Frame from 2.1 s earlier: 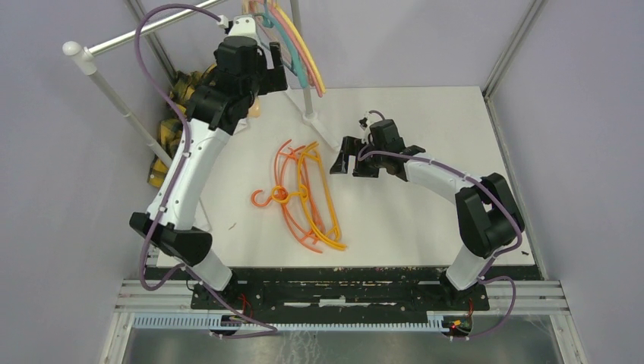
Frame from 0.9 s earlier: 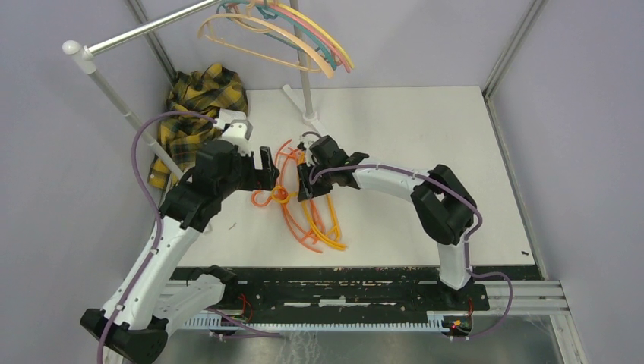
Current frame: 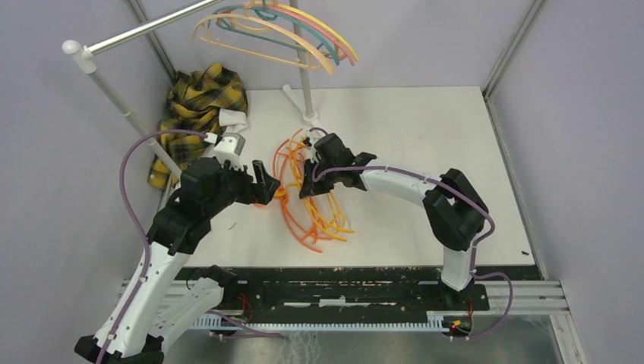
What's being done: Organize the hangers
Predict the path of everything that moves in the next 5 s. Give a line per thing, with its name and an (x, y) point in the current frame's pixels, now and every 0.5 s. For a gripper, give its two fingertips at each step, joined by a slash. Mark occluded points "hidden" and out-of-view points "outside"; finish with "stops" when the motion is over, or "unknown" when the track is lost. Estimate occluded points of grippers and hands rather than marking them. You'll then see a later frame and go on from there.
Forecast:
amber yellow hanger: (310, 188) (272, 185) (249, 185) (246, 186) (243, 189) (242, 190) (240, 191) (245, 178) (267, 165) (292, 151) (296, 142)
amber yellow hanger: (314, 183) (275, 182) (252, 183) (249, 184) (246, 187) (245, 188) (243, 189) (247, 175) (270, 163) (294, 149) (298, 141)
robot's left gripper: (254, 177)/(279, 181) (258, 183)/(282, 190) (259, 185)/(282, 192) (257, 188)/(274, 188) (249, 184)/(260, 183) (246, 190)/(255, 188) (247, 197)/(255, 197) (257, 190)/(257, 190) (276, 179)/(276, 179) (300, 164)/(300, 164) (304, 155)/(304, 155)
robot's right gripper: (301, 195)/(302, 195) (281, 181)/(287, 182) (282, 191)/(291, 192) (296, 180)/(315, 179) (322, 178)/(340, 178) (329, 175)/(345, 177) (332, 172)/(348, 175) (335, 173)/(350, 176) (319, 175)/(331, 177) (300, 184)/(301, 181) (301, 189)/(302, 185)

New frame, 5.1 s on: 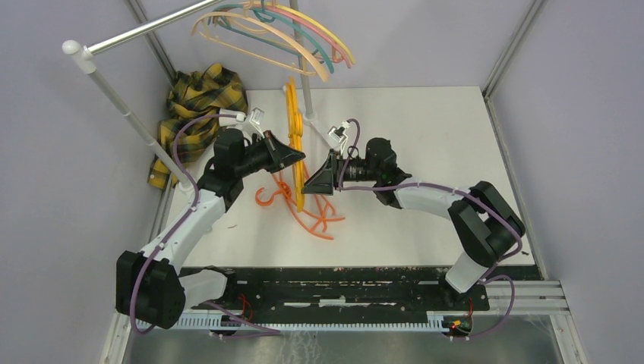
amber yellow hanger: (296, 141) (296, 141) (297, 144) (299, 146) (295, 150) (305, 164) (305, 168) (298, 169) (297, 169) (281, 166) (261, 152)
amber yellow hanger: (298, 140) (298, 140) (299, 143) (301, 145) (297, 149) (308, 162) (309, 165) (302, 166) (303, 156) (306, 161) (308, 161)
robot's left gripper: (304, 155)/(304, 155) (304, 156)/(304, 156) (305, 157)/(305, 157) (305, 158)/(305, 158) (299, 163)/(301, 163) (291, 167)/(296, 166) (291, 184)/(300, 183) (298, 179)/(300, 179) (300, 181)/(300, 181) (284, 178)/(284, 178) (271, 178)/(271, 178)
robot's right gripper: (303, 190)/(305, 185) (303, 196)/(308, 191) (301, 189)/(305, 184) (298, 185)/(298, 184) (302, 186)/(302, 186) (314, 191)/(314, 191) (311, 193)/(311, 193) (304, 193)/(304, 193) (302, 189)/(302, 189) (309, 195)/(309, 195) (313, 197)/(313, 197)

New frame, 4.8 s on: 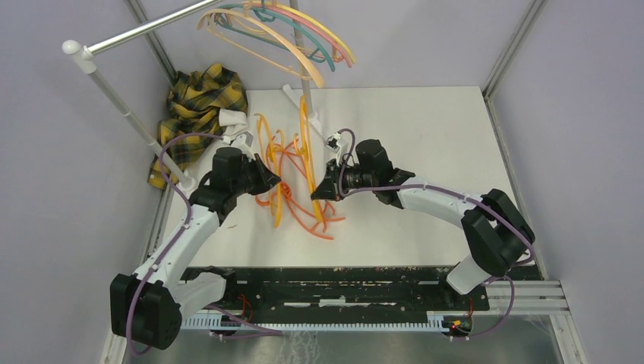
amber yellow hanger: (271, 165) (242, 124) (216, 86) (203, 55) (212, 44) (220, 38) (216, 41) (225, 45) (235, 47) (224, 48) (223, 49)
amber yellow hanger: (308, 159) (308, 164) (308, 169) (308, 169) (307, 171) (306, 172) (305, 171) (303, 166) (298, 154) (285, 123) (276, 129)
robot's left gripper: (279, 179)/(279, 179) (250, 133)/(250, 133) (236, 102)/(236, 102) (224, 69)/(224, 69) (231, 58)/(231, 58) (231, 46)/(231, 46) (240, 54)/(243, 48) (236, 77)/(253, 60) (251, 143)/(269, 137) (255, 179)/(274, 176) (249, 177)/(269, 173)
robot's right gripper: (312, 196)/(312, 196) (314, 202)/(314, 202) (312, 201)/(312, 201) (312, 201)/(312, 201) (312, 202)/(312, 202) (310, 202)/(310, 202) (309, 201)/(309, 201) (307, 198)/(307, 198) (297, 184)/(297, 184) (277, 147)/(277, 147) (264, 162)/(264, 162)

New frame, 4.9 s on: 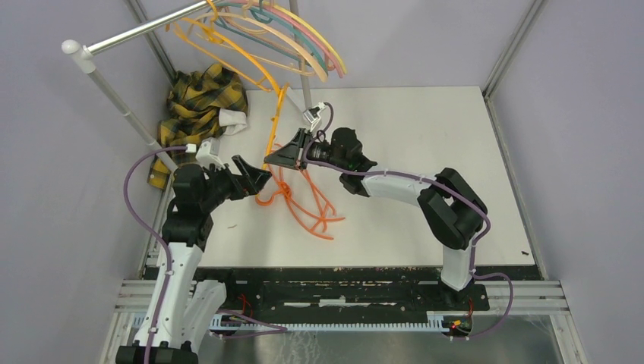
amber yellow hanger: (222, 48) (226, 50) (223, 51) (219, 51) (224, 49) (229, 52) (220, 58) (220, 62) (223, 62) (220, 62) (225, 60)
amber yellow hanger: (276, 128) (275, 140) (248, 138) (221, 136) (195, 110) (184, 88) (181, 85) (177, 79) (174, 72) (178, 71) (193, 82)
peach hanger: (266, 39) (270, 39) (271, 42) (271, 44) (271, 45) (269, 45) (261, 50) (256, 55) (253, 56) (248, 57) (247, 57)
teal hanger: (276, 35) (281, 34) (282, 37) (283, 40) (283, 41) (281, 41) (277, 44) (276, 46) (274, 48) (268, 50) (264, 51)
pink hanger: (290, 36) (295, 34) (296, 36) (296, 38) (295, 41) (292, 43) (290, 44) (289, 45) (287, 47) (280, 49) (277, 50)
pale yellow hanger: (296, 34) (301, 32) (302, 35) (303, 37) (301, 40) (298, 42) (296, 43) (296, 44) (293, 46) (286, 48) (282, 50)
robot's left gripper: (249, 177)/(269, 173) (258, 174)/(265, 173) (262, 178)/(262, 178) (234, 184)/(235, 184) (206, 141)/(206, 141) (197, 116)/(198, 116) (199, 122)/(199, 121) (193, 112)/(194, 112) (190, 102)/(191, 101) (196, 101)/(197, 101) (207, 127)/(208, 126)
robot's right gripper: (265, 160)/(265, 160) (258, 164)/(258, 164) (258, 168)/(259, 169) (284, 178)/(304, 177) (317, 199)/(341, 192) (320, 205)/(343, 197) (319, 207)/(343, 198) (318, 208)/(341, 200) (317, 208)/(340, 200) (315, 208)/(338, 201) (313, 211)/(335, 204)

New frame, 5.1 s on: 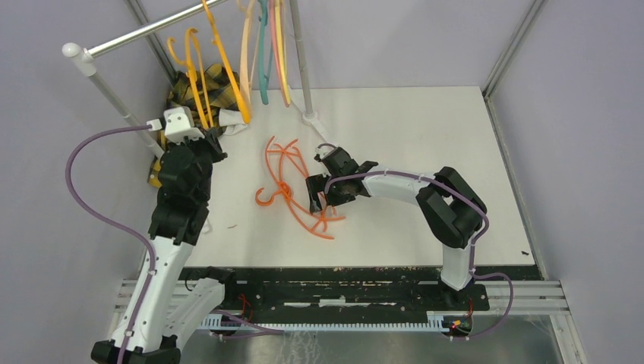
amber yellow hanger: (227, 59) (224, 60) (222, 60) (224, 55) (248, 49) (257, 44) (262, 42) (260, 40) (252, 36) stops
amber yellow hanger: (198, 85) (193, 76) (187, 55) (213, 50) (240, 50) (243, 45) stops
peach hanger: (247, 56) (245, 57) (249, 56) (251, 55) (259, 52) (267, 48) (271, 45) (270, 41) (264, 36) (266, 36) (270, 39)
teal hanger: (263, 51) (259, 51) (259, 51) (260, 50) (265, 48) (273, 44) (280, 41) (281, 36) stops
pink hanger: (277, 50) (271, 51) (269, 51) (267, 50) (273, 49) (280, 45) (290, 41) (295, 35) stops
pale yellow hanger: (282, 50) (276, 51) (275, 51) (273, 50) (279, 49) (286, 44) (296, 39) (301, 33) stops
robot's left gripper: (210, 128)/(211, 127) (207, 120)/(208, 119) (203, 95)/(204, 95) (224, 93)/(225, 93) (252, 83)/(253, 83) (246, 91)/(267, 93) (235, 98)/(267, 102) (235, 123)/(266, 128) (235, 139)/(265, 139) (228, 164)/(257, 159) (228, 170)/(257, 165)
robot's right gripper: (312, 210)/(334, 204) (310, 210)/(332, 204) (308, 209)/(330, 203) (308, 208)/(330, 202) (308, 208)/(330, 202) (311, 208)/(332, 202) (314, 209)/(336, 200) (326, 199)/(349, 192) (328, 187)/(351, 176) (300, 215)/(316, 203) (306, 213)/(308, 212)

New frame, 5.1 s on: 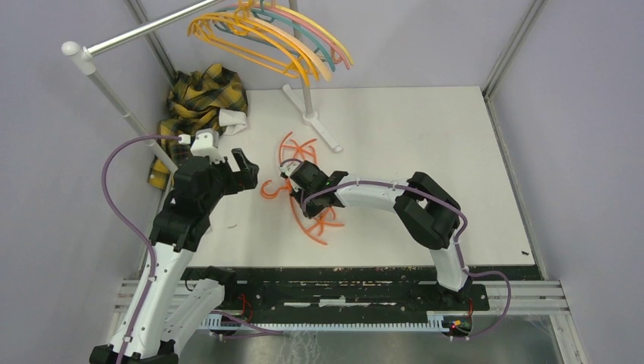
amber yellow hanger: (256, 41) (261, 42) (266, 43) (266, 45) (262, 47) (259, 48) (255, 50) (251, 53) (244, 55) stops
amber yellow hanger: (245, 43) (248, 46) (253, 46) (250, 47) (250, 49) (250, 51) (248, 53) (243, 55) (236, 57) stops
orange hanger: (299, 189) (292, 158) (297, 179) (287, 161) (285, 164) (281, 168) (276, 173) (262, 170) (249, 179) (211, 165) (200, 123)
orange hanger: (306, 187) (298, 158) (301, 175) (293, 158) (291, 161) (289, 164) (290, 166) (301, 172) (307, 174) stops
peach hanger: (271, 39) (274, 42) (276, 43) (275, 46) (273, 48) (270, 49) (264, 52) (258, 55) (250, 55) stops
teal hanger: (280, 35) (284, 38) (286, 40) (283, 42) (279, 44) (276, 46) (270, 48) (266, 50) stops
pink hanger: (294, 34) (297, 36) (298, 39) (293, 43) (286, 46) (283, 47) (281, 49) stops
pale yellow hanger: (300, 32) (303, 34) (304, 38) (299, 41) (292, 44) (289, 46) (286, 48) stops
robot's left gripper: (228, 171)/(256, 166) (246, 177)/(269, 176) (253, 185)/(272, 184) (263, 184)/(276, 183) (273, 172)/(281, 171) (280, 170)/(285, 169) (282, 171)/(282, 171) (265, 168)/(265, 168) (255, 187)/(255, 187) (220, 172)/(220, 172) (212, 136)/(212, 136)
robot's right gripper: (307, 212)/(307, 212) (292, 181)/(292, 181) (294, 198)/(294, 198) (286, 170)/(286, 170) (284, 174)/(284, 174) (281, 180)/(281, 180) (282, 182)/(282, 182) (299, 193)/(299, 193) stops

